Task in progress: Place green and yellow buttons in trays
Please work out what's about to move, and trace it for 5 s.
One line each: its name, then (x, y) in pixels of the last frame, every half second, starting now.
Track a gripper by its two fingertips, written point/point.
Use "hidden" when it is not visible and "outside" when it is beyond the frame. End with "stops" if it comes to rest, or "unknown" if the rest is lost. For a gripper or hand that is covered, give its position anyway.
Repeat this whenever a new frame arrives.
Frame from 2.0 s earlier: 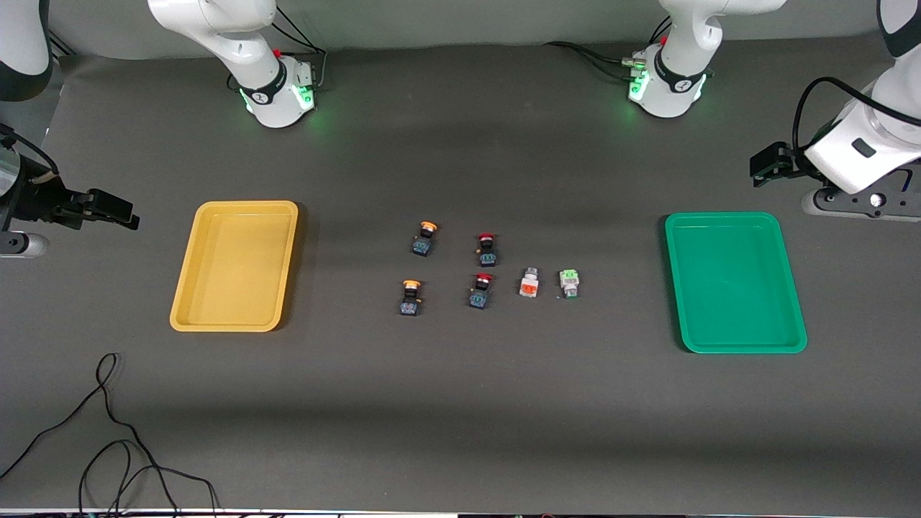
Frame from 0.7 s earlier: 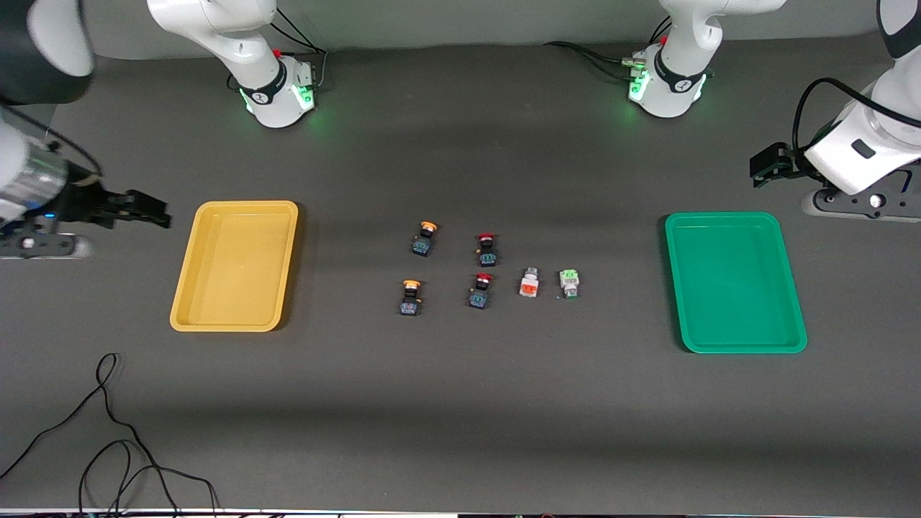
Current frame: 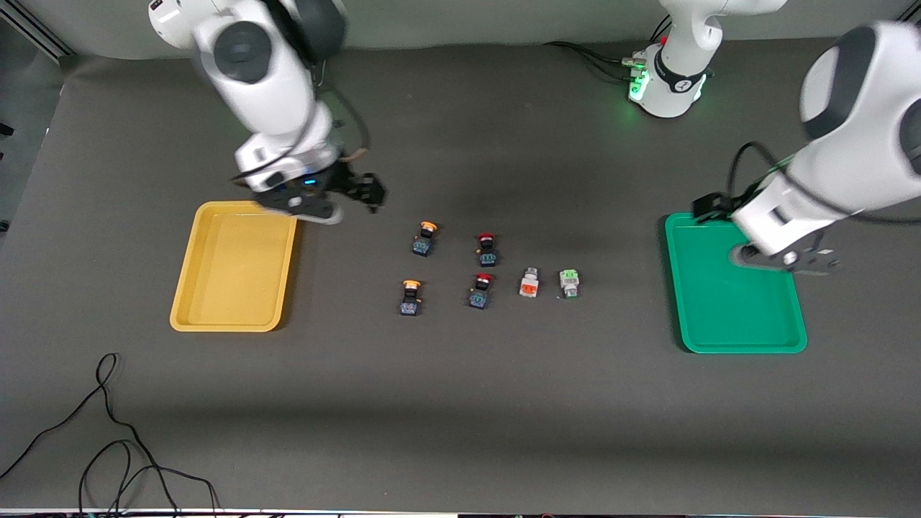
yellow-capped black button: (423, 237) (423, 237) (423, 237) (429, 237) (432, 239) (422, 237) (317, 257) (207, 264) (188, 263) (203, 266) (212, 272)
white and green button: (568, 282) (568, 282) (568, 282) hidden hidden hidden (755, 270) (785, 276) (772, 279) (755, 278) (753, 278)
robot's left gripper: (702, 219)/(758, 224) (611, 258)/(659, 260) (570, 278)/(611, 279) (552, 275)/(588, 276) (559, 281)/(576, 280) (576, 271)/(594, 270) (712, 260)/(735, 260) (795, 268)/(816, 270) (756, 277)/(773, 279) (744, 276)/(760, 278) (749, 270)/(788, 274)
robot's right gripper: (324, 202)/(370, 210) (383, 189)/(424, 204) (393, 221)/(428, 234) (407, 238)/(438, 249) (416, 247)/(430, 252) (401, 242)/(417, 248) (306, 269)/(326, 271) (174, 274)/(193, 272) (182, 273)/(199, 271) (199, 275)/(215, 272) (190, 288)/(224, 278)

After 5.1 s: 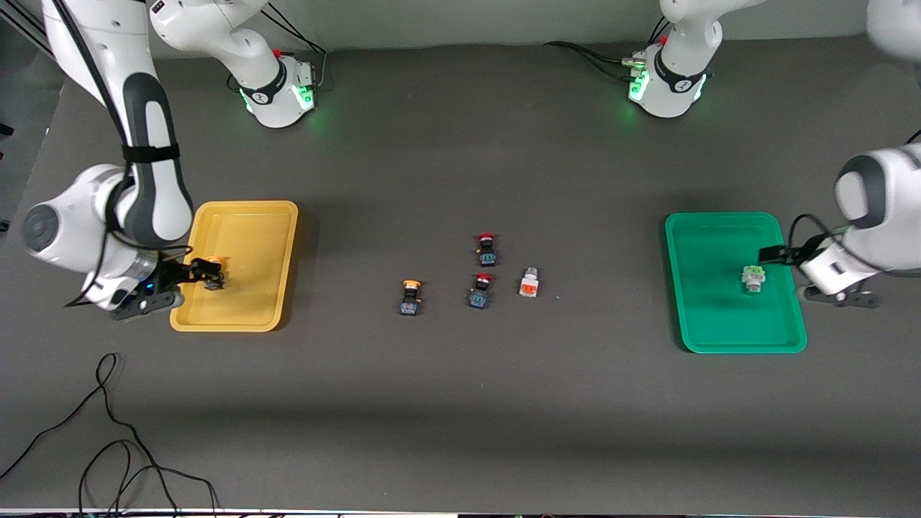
yellow-capped black button: (410, 298) (410, 298) (410, 298) (411, 298) (415, 298) (418, 297) (350, 284) (285, 274) (271, 277) (257, 279) (249, 281)
white and orange button: (528, 282) (528, 282) (528, 282) (528, 282) hidden hidden hidden hidden hidden hidden (745, 283)
robot's left gripper: (762, 260)/(804, 265) (783, 230)/(833, 236) (636, 232)/(681, 229) (521, 256)/(561, 250) (512, 274)/(549, 269) (510, 278)/(544, 274) (518, 280)/(535, 278) (538, 268)/(551, 266) (607, 238)/(623, 236) (739, 253)/(755, 253) (722, 278)/(736, 279)
robot's right gripper: (179, 291)/(216, 281) (186, 299)/(232, 291) (326, 294)/(369, 296) (380, 296)/(420, 302) (386, 306)/(419, 312) (398, 308)/(413, 311) (376, 283)/(395, 285) (247, 287)/(265, 286) (224, 289)/(240, 286) (229, 291)/(252, 285) (211, 294)/(252, 286)

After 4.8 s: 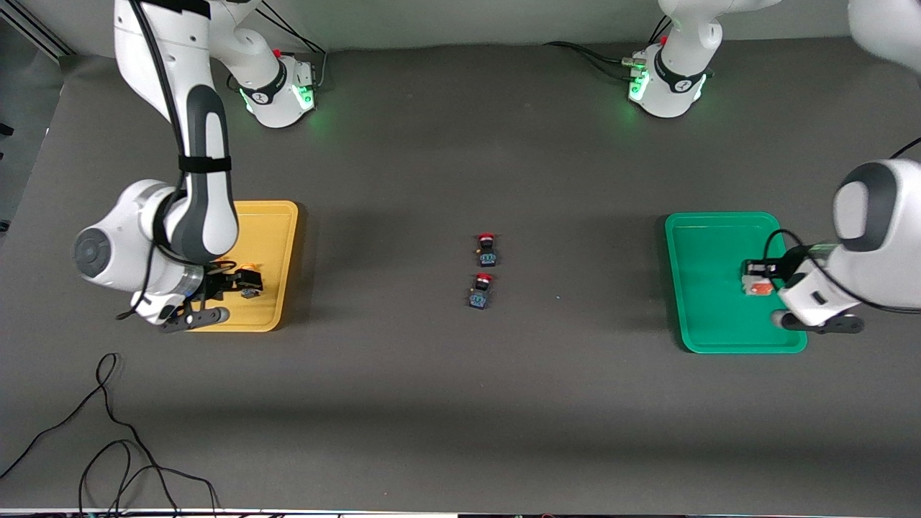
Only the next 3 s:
white and orange button: (760, 282) (726, 284) (701, 285) stops
robot's left gripper: (744, 268)/(759, 269) (702, 283)/(714, 284) (690, 280)/(702, 281) (703, 269)/(741, 271) (767, 213)/(821, 217) (791, 187)/(852, 192) (779, 188)/(839, 195)
robot's right gripper: (222, 295)/(259, 287) (196, 284)/(242, 274) (148, 260)/(201, 252) (103, 242)/(156, 238) (82, 222)/(133, 220) (72, 223)/(125, 221) (71, 222)/(124, 221)

